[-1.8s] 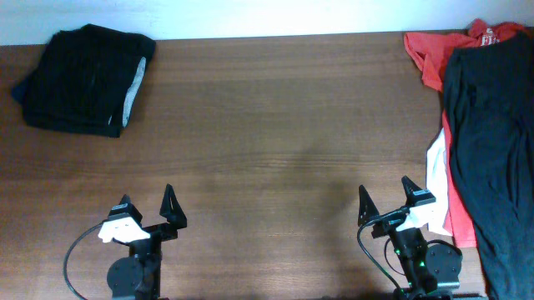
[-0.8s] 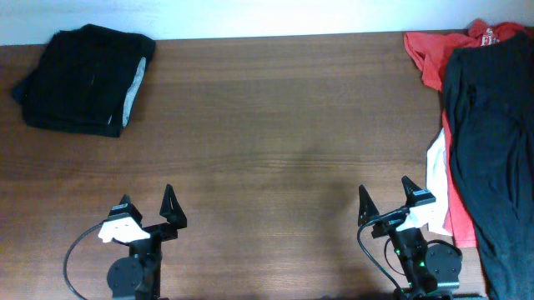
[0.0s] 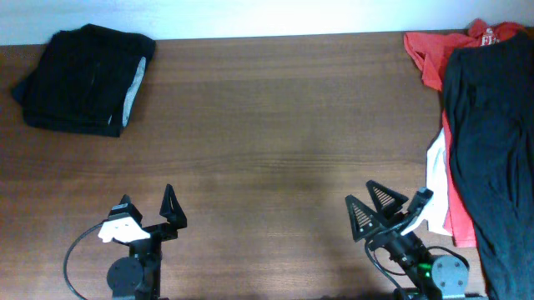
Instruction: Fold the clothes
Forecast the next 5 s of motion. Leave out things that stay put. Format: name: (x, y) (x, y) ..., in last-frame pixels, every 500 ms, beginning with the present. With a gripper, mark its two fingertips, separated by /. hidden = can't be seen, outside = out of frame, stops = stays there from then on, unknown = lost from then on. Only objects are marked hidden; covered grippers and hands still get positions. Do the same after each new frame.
dark green T-shirt with white lettering: (497, 163) (497, 163) (497, 163) (497, 163) (368, 149) (236, 136) (228, 141) (220, 147) (225, 155) (249, 167) (262, 172)
robot's left gripper: (128, 196)/(168, 186) (128, 196)/(168, 187) (128, 196)/(168, 187) (128, 196)/(168, 187) (128, 196)/(168, 187) (128, 196)/(168, 187) (128, 196)/(168, 187) (128, 196)/(168, 187) (128, 196)/(168, 187) (128, 196)/(168, 187) (158, 190)/(202, 199)
robot's right gripper: (350, 196)/(369, 182) (422, 65)/(475, 75) (448, 103)/(486, 104) (451, 104)/(458, 105) (488, 37)/(488, 37) (163, 109)/(199, 85) (333, 102)/(378, 102) (328, 154)/(351, 163) (339, 155)/(339, 155) (432, 156)/(432, 156) (431, 161)/(431, 161)

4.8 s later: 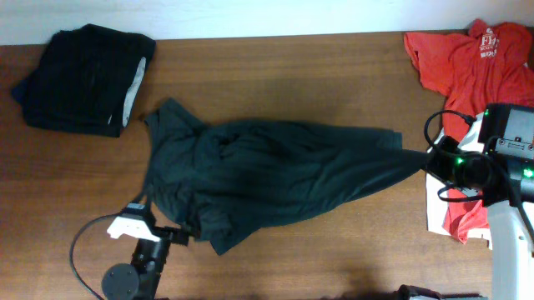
dark green T-shirt with white lettering: (262, 172) (262, 172) (262, 172) (262, 172) (262, 172) (262, 172) (268, 171) (292, 176) (288, 169) (285, 104) (278, 127)
robot's left gripper: (151, 185)/(192, 190) (170, 213)/(212, 216) (180, 239)/(219, 230) (191, 236)/(223, 231) (209, 241)/(217, 240) (202, 228)/(219, 227) (213, 229)/(213, 229) (155, 177)/(155, 177) (162, 68)/(162, 68) (76, 18)/(76, 18) (159, 123)/(159, 123)
robot's right gripper: (431, 160)/(431, 161) (431, 161)/(431, 161) (431, 158)/(431, 159) (428, 157)/(428, 157) (428, 156)/(429, 157) (428, 156)/(429, 157) (428, 155)/(429, 156) (460, 146)/(460, 146) (466, 58)/(466, 58) (522, 36)/(523, 36) (455, 127)/(455, 127)

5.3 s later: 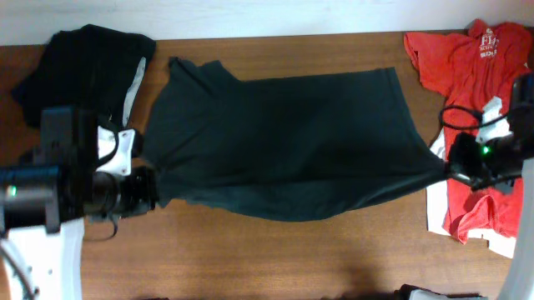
dark green T-shirt with white lettering: (285, 142) (284, 142) (283, 141) (282, 140) (282, 139) (273, 148) (265, 156) (264, 157) (262, 159) (262, 165) (263, 172)
robot's left gripper: (160, 197)/(160, 197) (161, 198)/(161, 198) (146, 172)/(146, 172) (154, 157)/(155, 157) (156, 183)/(157, 182) (172, 197)/(172, 197) (103, 198)/(110, 192) (176, 187)/(176, 187) (166, 213)/(166, 213) (133, 205)/(133, 205) (172, 184)/(172, 184)
robot's right gripper: (449, 173)/(450, 173) (456, 172)/(456, 172) (439, 175)/(439, 175) (436, 138)/(436, 139) (415, 149)/(440, 163) (398, 181)/(398, 181) (427, 179)/(429, 181) (380, 172)/(380, 172) (375, 192)/(375, 192) (396, 184)/(403, 187) (369, 176)/(369, 176)

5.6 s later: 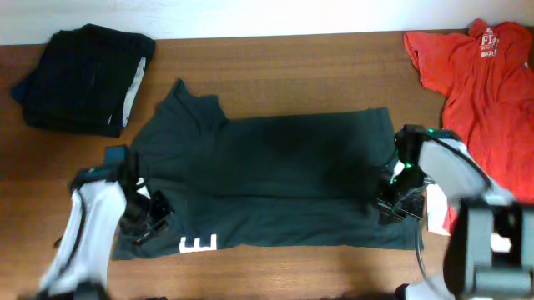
dark green T-shirt with white lettering: (264, 180) (264, 180) (264, 180) (264, 180) (264, 180) (272, 194) (274, 211) (274, 213) (274, 213) (274, 213) (212, 217)
robot's left gripper: (167, 231)/(167, 231) (134, 104)/(170, 99) (157, 107)/(169, 108) (162, 107)/(162, 107) (162, 107)/(162, 107) (148, 135)/(148, 135) (128, 188)/(128, 188) (123, 229)/(157, 216) (151, 198)/(179, 191) (189, 213)/(189, 213) (99, 205)/(122, 188)
robot's right gripper: (380, 222)/(380, 222) (379, 137)/(421, 146) (350, 144)/(391, 148) (373, 98)/(403, 104) (381, 117)/(382, 117) (416, 132)/(416, 132) (434, 158)/(434, 158) (414, 183)/(451, 199) (401, 163)/(437, 181) (381, 206)/(381, 206) (362, 194)/(398, 208)

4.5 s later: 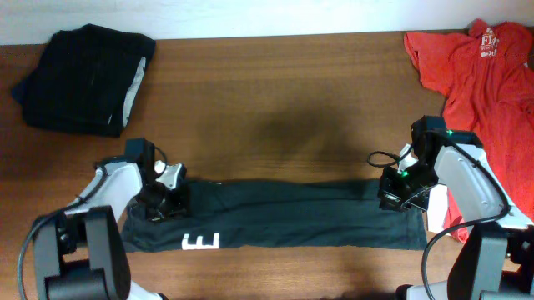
dark green T-shirt with white lettering: (274, 213) (212, 217) (206, 217) (218, 215) (262, 211) (247, 213) (240, 214) (242, 213) (249, 209) (288, 208) (293, 208)
robot's left gripper: (189, 213)/(189, 213) (99, 205)/(122, 188) (158, 182)/(195, 167) (163, 180)/(201, 168) (165, 181)/(201, 168) (165, 181)/(201, 168) (114, 198)/(152, 178) (144, 230)/(175, 209) (163, 208)/(163, 208) (281, 200)/(281, 200) (288, 180)/(322, 184)
robot's right gripper: (381, 206)/(381, 206) (362, 194)/(398, 208) (336, 209)/(371, 218) (351, 217)/(351, 217) (362, 179)/(362, 179) (271, 216)/(298, 216) (329, 183)/(371, 184) (346, 174)/(387, 177) (347, 177)/(388, 181) (348, 170)/(387, 176) (367, 172)/(406, 184)

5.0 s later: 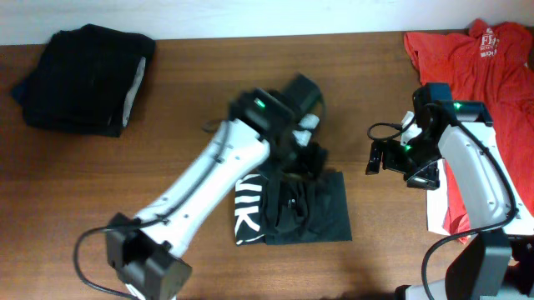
dark green T-shirt with white lettering: (293, 208) (293, 208) (309, 204) (309, 204) (317, 208) (325, 212) (333, 217) (345, 217) stops
robot's left gripper: (288, 180)/(322, 184) (175, 158)/(221, 150) (177, 178)/(219, 172) (176, 181)/(219, 175) (176, 181)/(219, 175) (177, 179)/(219, 173) stops
robot's right gripper: (367, 172)/(406, 184) (292, 180)/(318, 179) (358, 194)/(400, 197) (300, 216)/(337, 206) (331, 222)/(331, 222) (336, 205)/(373, 206) (367, 219)/(368, 219) (353, 220)/(385, 224) (364, 227)/(380, 230) (393, 227)/(395, 228) (370, 210)/(393, 219)

